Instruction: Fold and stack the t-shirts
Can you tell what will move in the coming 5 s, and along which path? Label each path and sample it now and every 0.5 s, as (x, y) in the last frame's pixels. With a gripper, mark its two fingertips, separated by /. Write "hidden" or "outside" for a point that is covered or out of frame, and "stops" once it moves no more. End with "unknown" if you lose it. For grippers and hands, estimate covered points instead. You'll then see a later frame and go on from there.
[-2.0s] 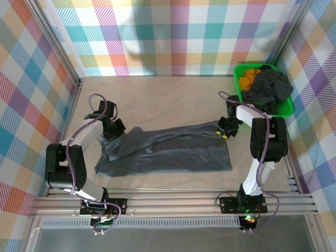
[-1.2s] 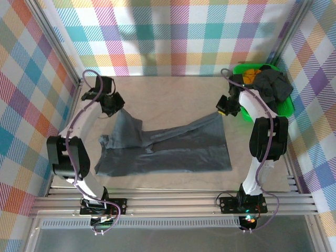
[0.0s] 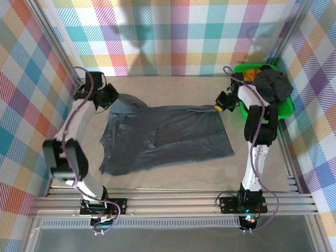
grey-blue t-shirt: (163, 135) (164, 139) (166, 142) (166, 146) (166, 146) (166, 146) (166, 146) (166, 146) (166, 146) (167, 145) (169, 143)
robot's left gripper: (116, 96)/(116, 96) (107, 140)/(107, 140) (100, 148)/(100, 148) (100, 153)/(100, 153) (104, 155)/(104, 155) (106, 155)/(106, 155) (106, 153)/(106, 153) (107, 149)/(107, 149) (112, 131)/(115, 127) (122, 132)/(123, 131) (122, 117)/(124, 114)
robot's right gripper: (217, 107)/(217, 107) (223, 116)/(223, 116) (226, 124)/(226, 124) (227, 131)/(227, 131) (228, 133)/(228, 133) (228, 135)/(230, 136) (226, 129)/(231, 132) (219, 133)/(221, 134) (215, 127)/(218, 128) (211, 129)/(215, 130) (208, 115)/(214, 118)

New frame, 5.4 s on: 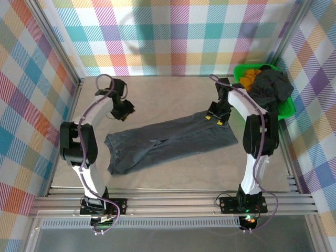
grey-blue t-shirt: (170, 141) (170, 141) (170, 141) (170, 141) (171, 141) (171, 142) (171, 142) (176, 135) (181, 129) stops
robot's left gripper: (127, 117)/(131, 114) (138, 140)/(143, 137) (142, 142)/(142, 142) (146, 143)/(146, 143) (158, 155)/(158, 155) (158, 158)/(164, 152) (138, 157)/(140, 154) (135, 163)/(137, 161) (142, 111)/(144, 109) (165, 92)/(169, 87) (146, 93)/(153, 86)
robot's right gripper: (209, 119)/(217, 122) (197, 117)/(204, 121) (197, 119)/(204, 123) (197, 120)/(204, 124) (198, 123)/(205, 127) (199, 128)/(206, 132) (200, 123)/(205, 126) (211, 120)/(216, 121) (210, 148)/(216, 149) (182, 161)/(189, 164) (199, 147)/(207, 153)

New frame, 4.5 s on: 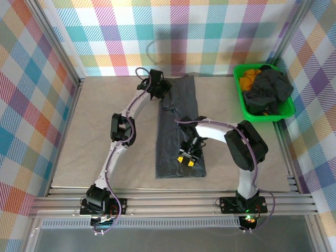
grey-blue t-shirt: (179, 128) (179, 128) (179, 128) (179, 128) (176, 133) (176, 125) (176, 116) (175, 113) stops
robot's left gripper: (165, 92)/(169, 86) (145, 93)/(153, 86) (152, 175)/(161, 172) (164, 174)/(165, 173) (161, 183)/(162, 183) (160, 164)/(160, 163) (159, 130)/(159, 130) (162, 119)/(162, 119) (155, 121)/(161, 115) (148, 145)/(155, 138) (155, 142)/(157, 140)
robot's right gripper: (182, 161)/(189, 164) (199, 147)/(208, 154) (200, 167)/(209, 173) (201, 174)/(204, 175) (200, 179)/(200, 179) (198, 165)/(198, 165) (194, 129)/(194, 129) (193, 120)/(193, 120) (192, 114)/(197, 119) (194, 135)/(202, 141) (193, 141)/(197, 145)

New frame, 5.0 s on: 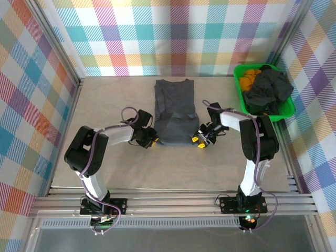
grey-blue t-shirt: (175, 113) (172, 111) (171, 133) (170, 124) (170, 120) (171, 119) (170, 117) (156, 110) (108, 97) (101, 92) (101, 92)
robot's left gripper: (155, 142)/(157, 140) (154, 137)/(155, 137) (150, 157)/(150, 157) (148, 132)/(148, 132) (151, 105)/(153, 101) (161, 119)/(166, 110) (179, 133)/(182, 123) (164, 120)/(164, 120) (115, 103)/(115, 103) (107, 102)/(108, 101) (99, 99)/(110, 83)
robot's right gripper: (194, 141)/(197, 145) (194, 127)/(194, 127) (194, 158)/(194, 158) (191, 128)/(191, 128) (186, 99)/(189, 103) (193, 95)/(198, 102) (200, 111)/(205, 118) (203, 113)/(208, 121) (204, 116)/(209, 123) (202, 115)/(207, 122) (205, 94)/(214, 106)

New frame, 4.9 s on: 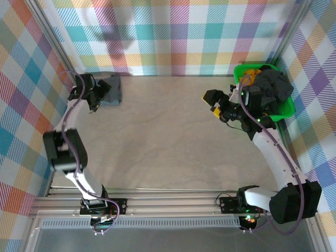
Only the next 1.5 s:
robot's left gripper: (98, 103)/(108, 88) (89, 131)/(107, 120) (90, 146)/(108, 140) (101, 130)/(119, 126)
robot's right gripper: (203, 97)/(211, 108) (223, 111)/(240, 118) (226, 133)/(245, 135) (225, 123)/(242, 125)

